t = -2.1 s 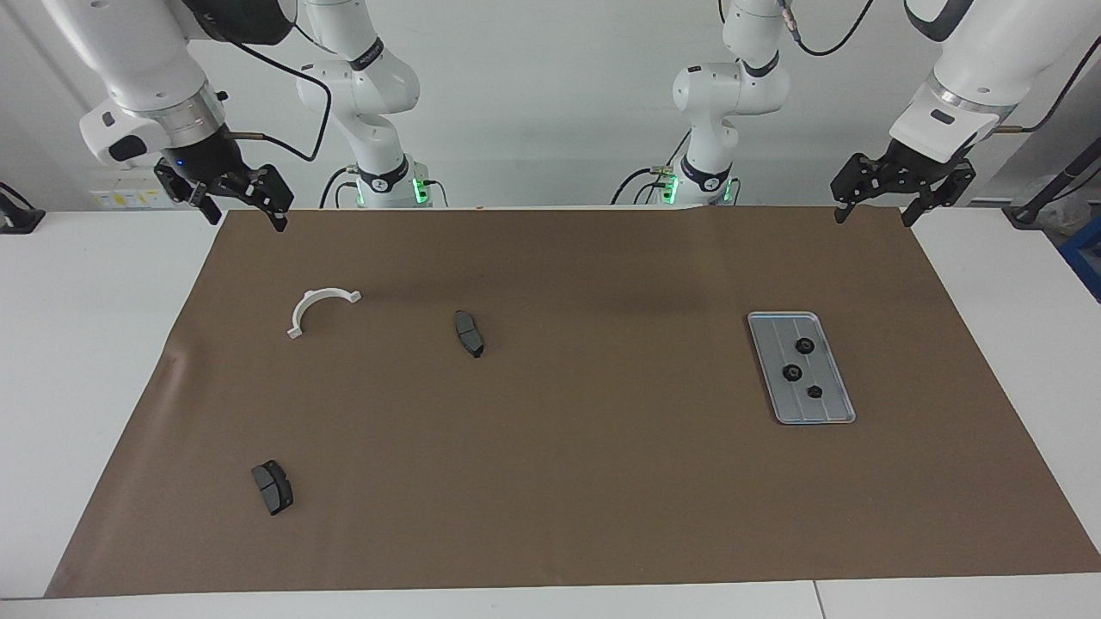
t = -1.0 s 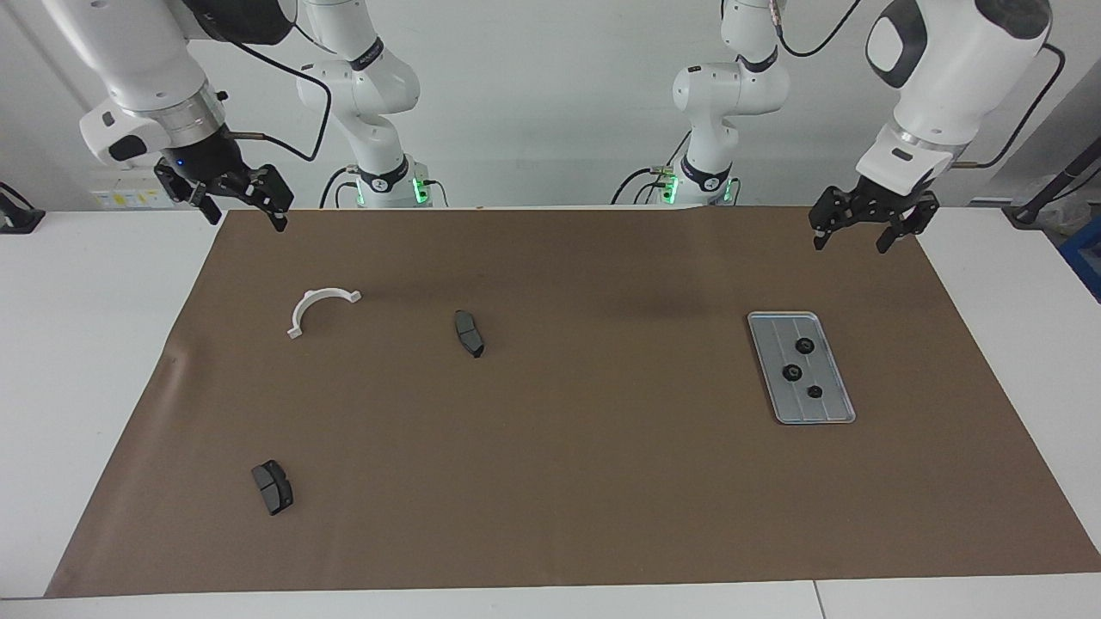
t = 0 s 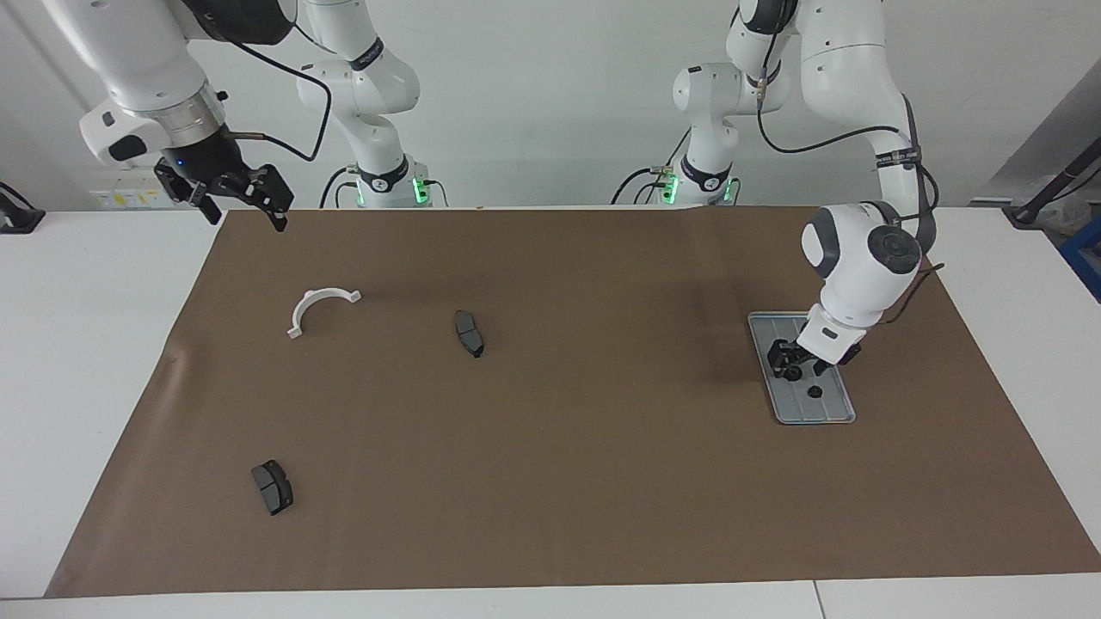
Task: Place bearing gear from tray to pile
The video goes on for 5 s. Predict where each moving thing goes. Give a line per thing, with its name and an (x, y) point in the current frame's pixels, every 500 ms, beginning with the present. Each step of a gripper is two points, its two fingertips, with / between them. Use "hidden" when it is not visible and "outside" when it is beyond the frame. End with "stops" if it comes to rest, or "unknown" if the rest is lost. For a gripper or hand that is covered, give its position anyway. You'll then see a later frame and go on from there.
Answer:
black bearing gear: (791, 371) (791, 371) (791, 371) (791, 371) (786, 368) (651, 349) (574, 351) (567, 356) stops
robot's left gripper: (781, 375)/(820, 372) (787, 374)/(819, 370) (787, 375)/(810, 370) (789, 372)/(805, 368) (772, 368)/(788, 363) (648, 352)/(664, 346) (570, 353)/(586, 349) (548, 358)/(578, 351) (633, 375)/(677, 359) (777, 378)/(822, 367) (800, 385)/(830, 377)
robot's right gripper: (217, 218)/(279, 225) (217, 218)/(279, 225) (212, 226)/(274, 233) (217, 231)/(279, 236) (254, 276)/(316, 277) (322, 344)/(380, 346) (355, 376)/(410, 377) (368, 377)/(421, 377) (402, 373)/(453, 375) (495, 362)/(544, 363) (538, 365)/(583, 364)

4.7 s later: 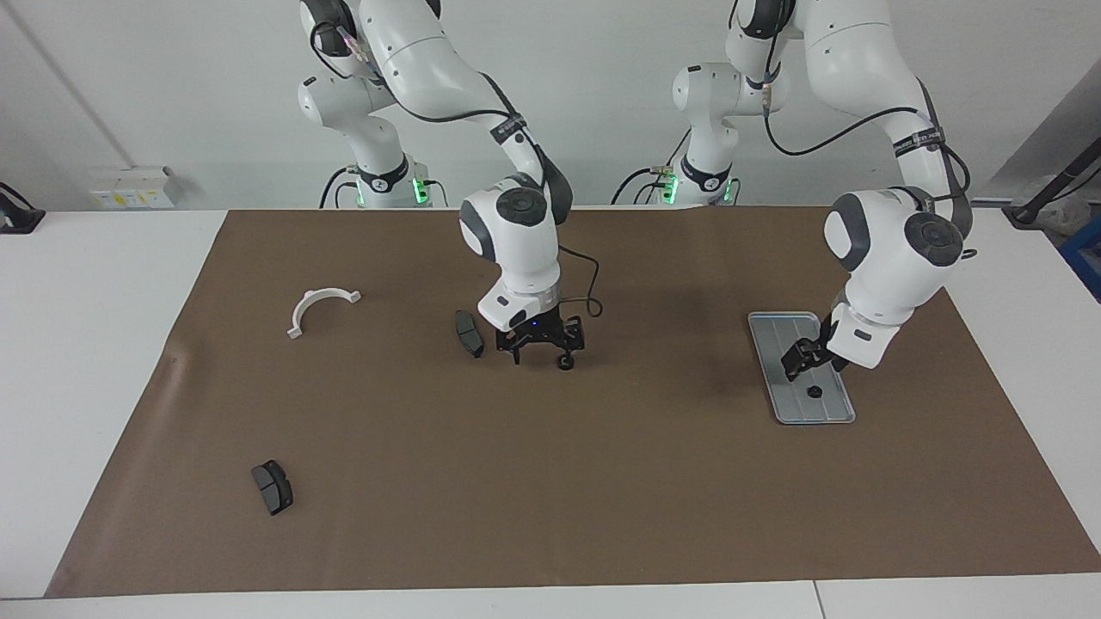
black bearing gear: (564, 361) (564, 361) (564, 361) (565, 359) (549, 358) (442, 374) (343, 392) (312, 403) stops
small black bearing gear: (814, 392) (814, 392) (814, 392) (814, 392) (814, 392) (814, 392) (812, 393) (691, 383) (607, 359) (551, 344) (529, 344)
robot's left gripper: (800, 378)/(841, 369) (803, 387)/(830, 380) (809, 394)/(831, 388) (809, 397)/(827, 392) (812, 397)/(825, 394) (816, 397)/(826, 394) (808, 400)/(819, 397) (694, 391)/(705, 386) (578, 356)/(590, 353) (527, 347)/(538, 346) (511, 345)/(543, 341)
robot's right gripper: (522, 363)/(569, 362) (542, 364)/(587, 362) (550, 365)/(579, 364) (558, 364)/(576, 363) (551, 361)/(569, 361) (422, 377)/(442, 379) (309, 398)/(329, 398) (297, 405)/(316, 406) (289, 405)/(327, 405) (314, 391)/(365, 391) (344, 376)/(396, 377)

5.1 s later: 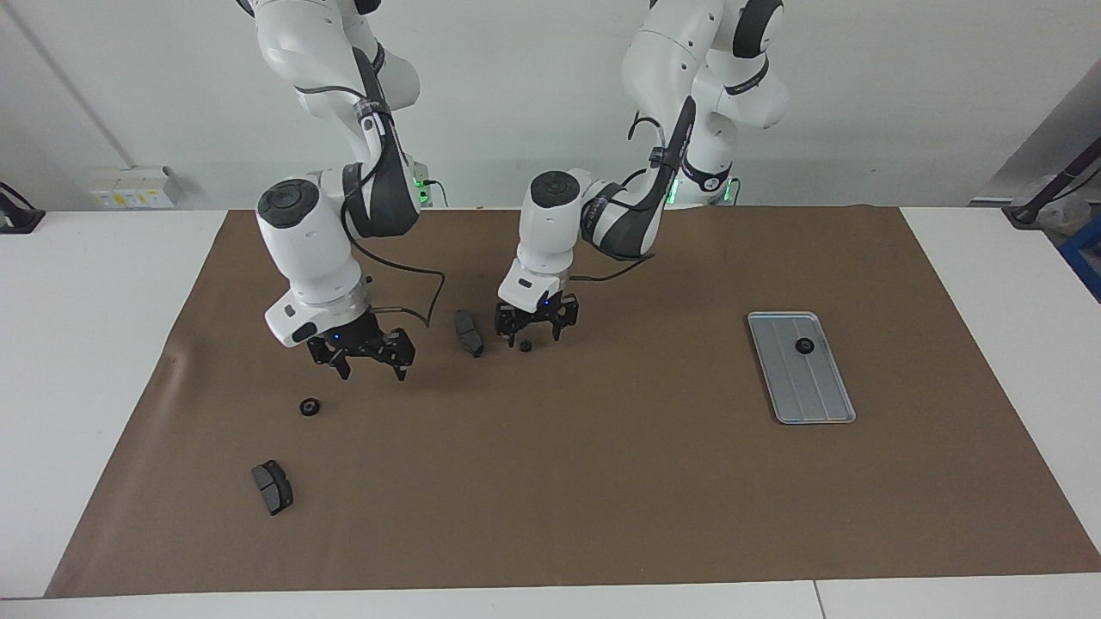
small black bearing gear: (526, 346) (526, 346) (526, 346) (526, 346) (526, 346) (526, 346) (515, 351) (452, 381) (373, 435) (366, 444) (369, 453)
black bearing gear: (803, 346) (803, 346) (803, 346) (803, 346) (803, 346) (803, 346) (803, 346) (802, 346) (801, 349) (788, 352) (654, 337)
robot's left gripper: (512, 346)/(552, 340) (671, 367)/(712, 353) (775, 359)/(814, 350) (786, 346)/(820, 336) (791, 344)/(820, 335) (798, 350)/(822, 342) (800, 352)/(820, 345) (801, 351)/(816, 346) (802, 354)/(817, 350) (714, 359)/(729, 352) (585, 330)/(601, 325)
robot's right gripper: (346, 376)/(397, 377) (425, 357)/(475, 356) (502, 333)/(549, 332) (514, 344)/(551, 343) (513, 346)/(543, 346) (523, 346)/(535, 346) (519, 349)/(530, 349) (415, 394)/(427, 395) (368, 434)/(381, 436) (360, 445)/(372, 448) (341, 437)/(387, 446)

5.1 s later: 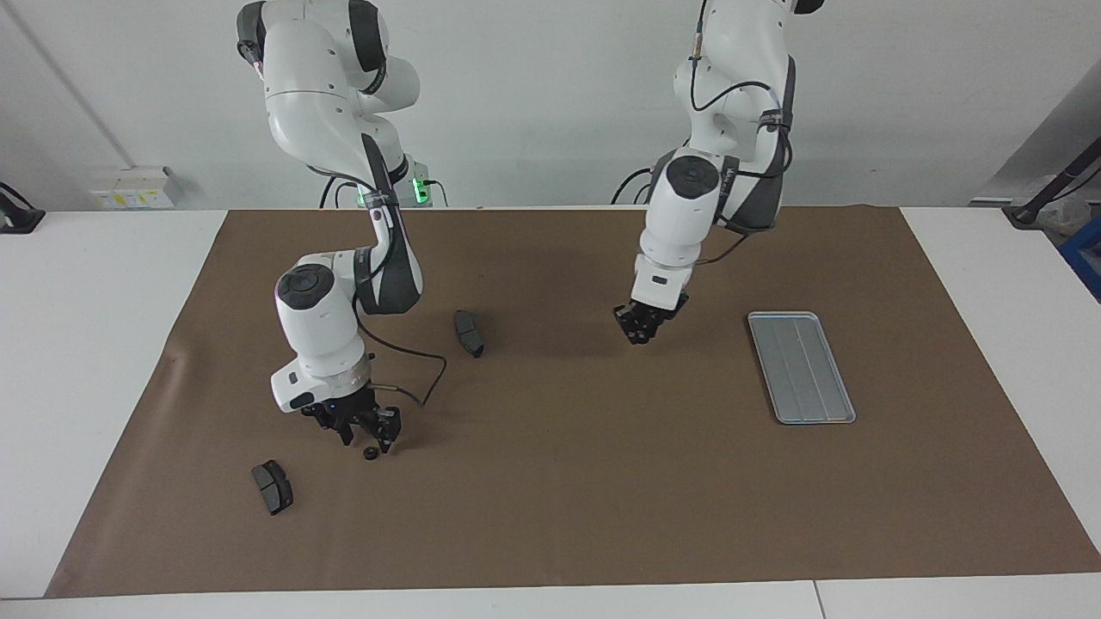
black bearing gear: (638, 335) (586, 349) (535, 363) (535, 363) (535, 363) (535, 363) (535, 363) (536, 363) (503, 365) (420, 370) (361, 374)
robot's left gripper: (573, 330)/(590, 325) (530, 357)/(546, 353) (519, 354)/(554, 346) (646, 372)/(682, 357) (788, 335)/(829, 326) (833, 270)/(877, 261) (836, 268)/(891, 259) (832, 273)/(886, 266) (827, 261)/(881, 254) (828, 249)/(882, 243) (829, 249)/(883, 242)
robot's right gripper: (338, 433)/(386, 443) (325, 385)/(377, 395) (338, 382)/(390, 391) (412, 363)/(463, 364) (493, 348)/(541, 347) (519, 358)/(564, 355) (522, 361)/(558, 358) (530, 363)/(547, 362) (509, 367)/(526, 367) (384, 368)/(404, 369) (335, 374)/(354, 372)

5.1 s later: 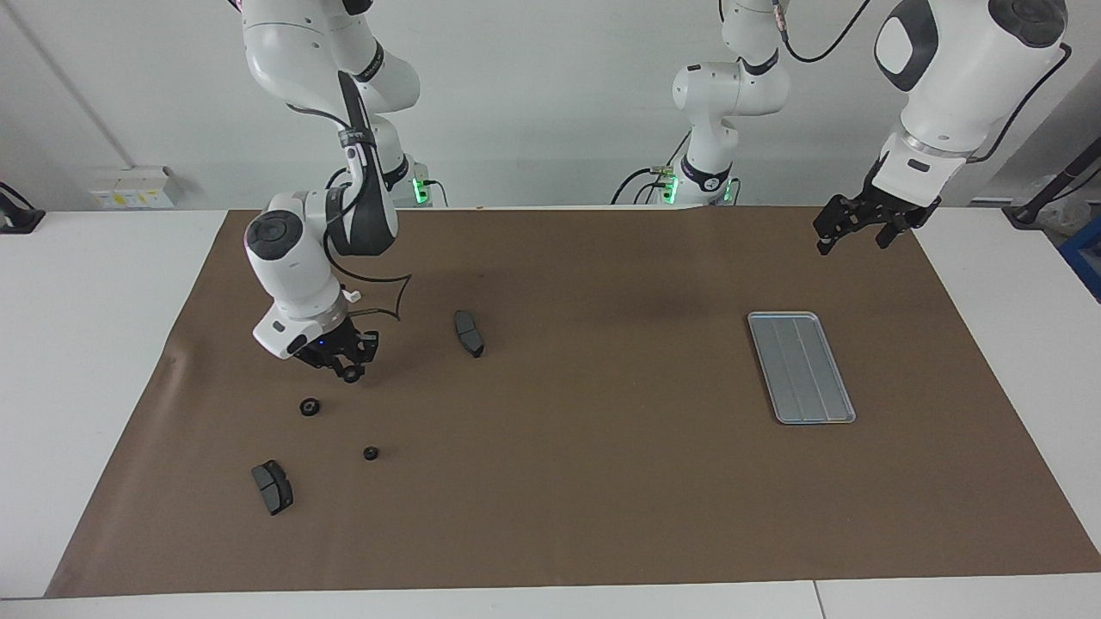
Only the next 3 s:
robot's right gripper: (340, 373)/(359, 371) (348, 373)/(372, 370) (325, 376)/(375, 375) (280, 350)/(335, 352) (236, 269)/(293, 276) (210, 219)/(272, 225) (221, 211)/(282, 216)

